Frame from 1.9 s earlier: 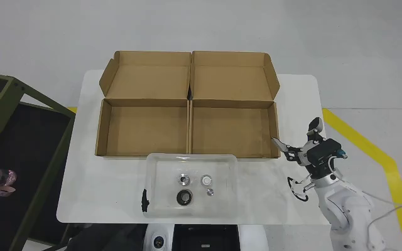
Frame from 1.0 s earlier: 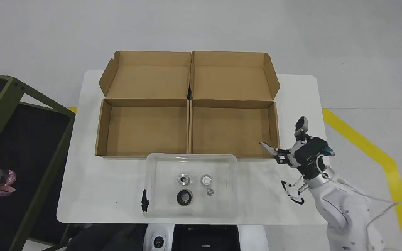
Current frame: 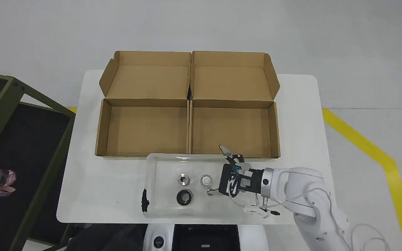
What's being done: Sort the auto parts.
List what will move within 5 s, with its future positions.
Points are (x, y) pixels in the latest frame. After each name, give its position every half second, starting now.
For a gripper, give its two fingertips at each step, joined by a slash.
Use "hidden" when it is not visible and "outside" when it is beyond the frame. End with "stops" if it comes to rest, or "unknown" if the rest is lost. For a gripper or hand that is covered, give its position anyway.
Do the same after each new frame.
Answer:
white plastic bottle: (207, 180) (207, 180) (207, 180) (207, 180) (206, 180) (202, 174) (204, 158) (209, 139) (210, 128) (209, 121) (209, 114)
robot's right gripper: (208, 194)/(219, 147) (202, 209)/(207, 163) (200, 205)/(204, 168) (200, 196)/(205, 166) (200, 187)/(202, 175) (195, 182)/(197, 168) (197, 163)/(201, 148) (204, 145)/(210, 130) (203, 122)/(209, 110) (204, 112)/(210, 102) (204, 112)/(210, 102)

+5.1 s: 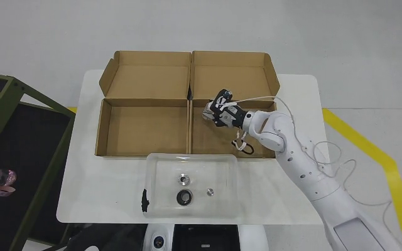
small silver-capped vial: (210, 192) (210, 192) (210, 192) (210, 192) hidden hidden hidden hidden hidden hidden (209, 155)
robot's right gripper: (204, 113)/(209, 103) (202, 117)/(208, 107) (198, 123)/(213, 95) (199, 147)/(210, 116) (202, 179)/(207, 153) (204, 199)/(208, 172) (205, 205)/(208, 175) (208, 202)/(210, 178) (207, 192)/(207, 189) (199, 185)/(199, 182) (202, 164)/(203, 159)

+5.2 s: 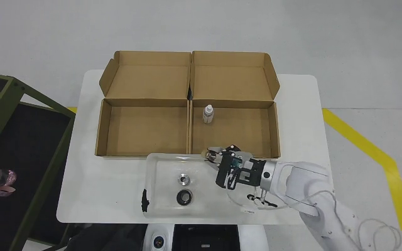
small silver-capped vial: (209, 155) (216, 138) (219, 125) (221, 118) hidden hidden hidden (224, 120) stops
robot's right gripper: (206, 156)/(207, 152) (215, 139)/(217, 135) (215, 124)/(217, 120) (218, 119)/(220, 115) (220, 119)/(222, 117) (219, 123)/(224, 116) (212, 127)/(225, 106) (206, 145)/(219, 116) (186, 178)/(196, 139) (174, 194)/(178, 157) (173, 195)/(176, 162)

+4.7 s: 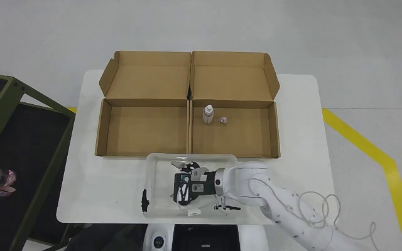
silver metal bushing: hidden hidden (184, 180) hidden hidden hidden hidden hidden (170, 152) hidden hidden
robot's right gripper: (172, 198)/(175, 162) (177, 190)/(180, 158) (181, 189)/(185, 159) (180, 190)/(183, 161) (179, 188)/(180, 167) (177, 183)/(178, 171) (173, 179)/(174, 166) (167, 173)/(168, 158) (164, 154)/(166, 140) (163, 132)/(167, 120) (164, 122)/(169, 111)

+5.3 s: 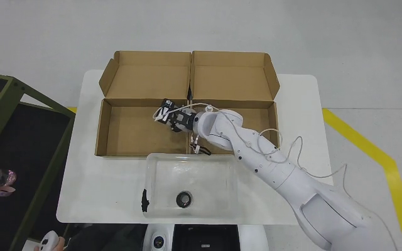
black bearing ring: (184, 200) (184, 200) (184, 200) (184, 200) (184, 200) (184, 200) (184, 200) (184, 200) (184, 200) (182, 197) (178, 193)
robot's right gripper: (164, 120)/(168, 109) (166, 117)/(171, 107) (165, 121)/(171, 106) (148, 134)/(153, 113) (161, 171)/(161, 144) (168, 197)/(167, 165) (178, 206)/(177, 172) (182, 210)/(181, 177) (182, 214)/(180, 182) (181, 210)/(180, 181) (177, 204)/(177, 183)

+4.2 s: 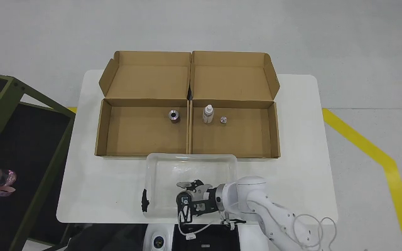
black bearing ring: (184, 200) (180, 196) (176, 192) (172, 186) (168, 175) (165, 163) (164, 149) (164, 135) (168, 132) hidden hidden
robot's right gripper: (182, 213)/(180, 182) (180, 208)/(180, 181) (175, 202)/(175, 184) (169, 195)/(170, 176) (162, 187)/(164, 165) (160, 174)/(163, 153) (159, 156)/(164, 137) (159, 142)/(165, 124) (160, 141)/(165, 124) (164, 140)/(168, 124) (166, 140)/(171, 122)

